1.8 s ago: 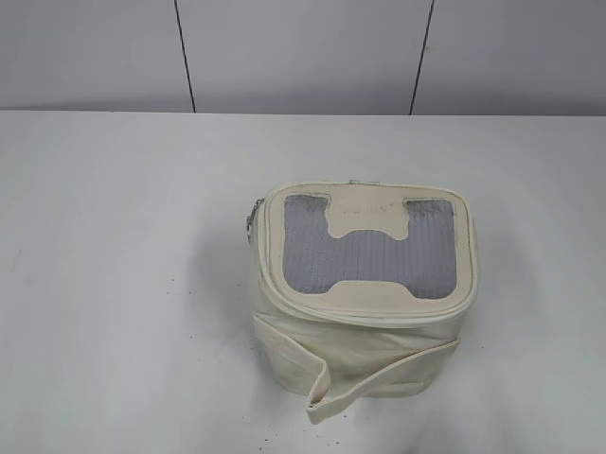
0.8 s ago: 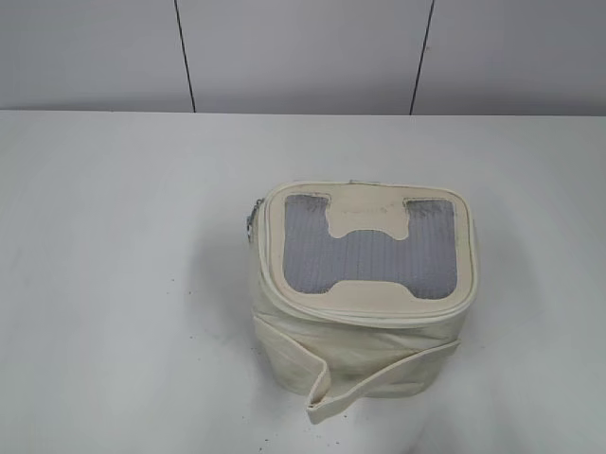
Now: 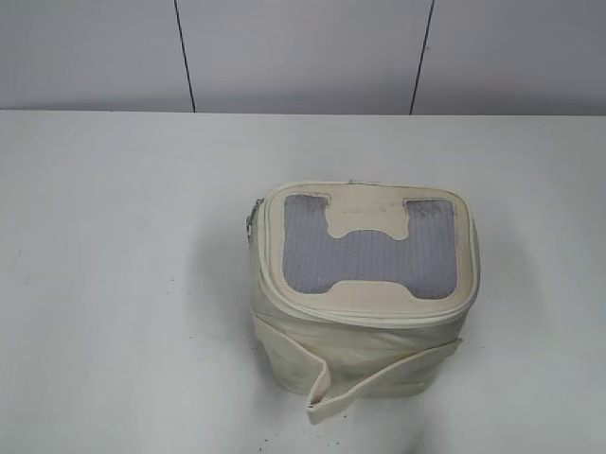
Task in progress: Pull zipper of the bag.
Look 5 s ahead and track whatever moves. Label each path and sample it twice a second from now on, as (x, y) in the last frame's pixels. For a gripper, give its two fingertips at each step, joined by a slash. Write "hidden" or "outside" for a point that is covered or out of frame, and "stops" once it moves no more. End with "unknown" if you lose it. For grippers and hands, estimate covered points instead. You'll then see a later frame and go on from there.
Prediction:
robot's left gripper: outside (5, 153)/(33, 137) (93, 145)/(114, 130) (166, 194)/(183, 193) (188, 191)/(206, 200) (189, 193)/(207, 209) (198, 188)/(214, 217) (215, 178)/(225, 227) (230, 183)/(235, 229) (239, 206)/(240, 231) (234, 232)/(234, 232)
robot's right gripper: outside (540, 119)/(577, 98) (411, 115)/(429, 102) (303, 167)/(319, 152) (306, 187)/(321, 171) (306, 196)/(313, 188) (310, 194)/(311, 192) stops

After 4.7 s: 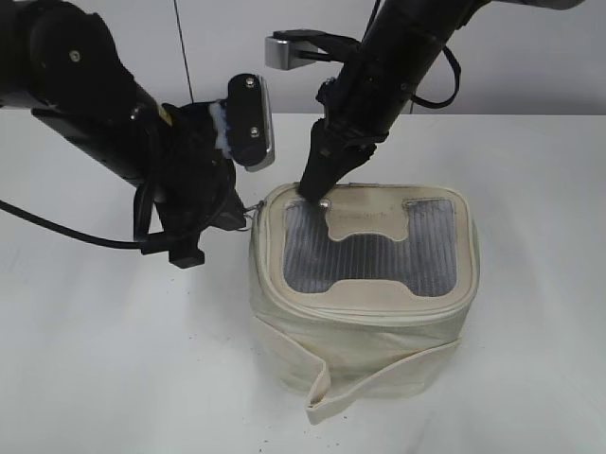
robot's left gripper: (239, 217)/(239, 222) (228, 238)/(228, 238) (221, 290)/(221, 290) (291, 382)/(291, 382) (408, 350)/(409, 350) (413, 364)/(414, 365) (364, 245)/(403, 281) (276, 146)/(313, 162) (334, 131)/(364, 143) (371, 169)/(400, 180) (389, 197)/(403, 201)
robot's right gripper: (310, 194)/(311, 192) (309, 194)/(310, 192) (308, 194)/(310, 192) (308, 194)/(310, 192) (307, 194)/(308, 193) (307, 194)/(308, 193) (309, 172)/(329, 163) (402, 117)/(425, 112) (474, 167)/(499, 165) (507, 246)/(533, 241) (496, 266)/(518, 262)

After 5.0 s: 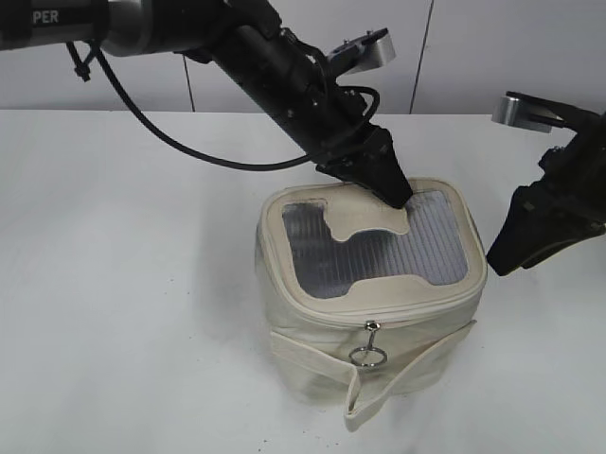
robot's left gripper: (386, 198)/(405, 203) (393, 202)/(396, 202) (394, 203)/(396, 204) (395, 204)/(397, 205) (395, 204)/(397, 205) (395, 204)/(398, 204) (399, 204)/(401, 205) stops
robot's right gripper: (498, 264)/(521, 261) (476, 251)/(496, 244) (448, 244)/(459, 236) (455, 241)/(455, 241) (492, 252)/(492, 252) (519, 284)/(519, 284) (554, 341)/(554, 341) (569, 395)/(570, 395) (536, 350)/(552, 340) (513, 325)/(540, 305) (481, 322)/(501, 307)

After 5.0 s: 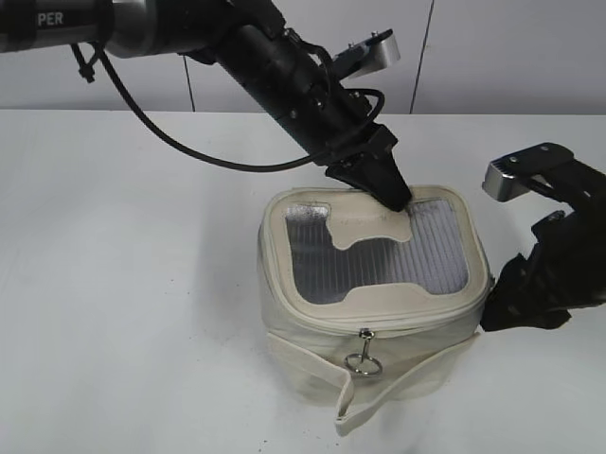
robot's left gripper: (401, 203)/(404, 203) (400, 203)/(403, 204) (401, 202)/(403, 203) (403, 204)/(405, 205) (403, 205)/(405, 205) (403, 205)/(405, 205) (392, 157)/(407, 160) (274, 68)/(297, 78) (126, 14)/(156, 29) outside outside
robot's right gripper: (481, 322)/(501, 307) (496, 318)/(496, 318) (531, 352)/(531, 352) (456, 392)/(456, 391) (386, 394)/(386, 393) (381, 389)/(383, 386) (430, 341)/(484, 309) (525, 256)/(589, 238) outside (468, 166)/outside outside

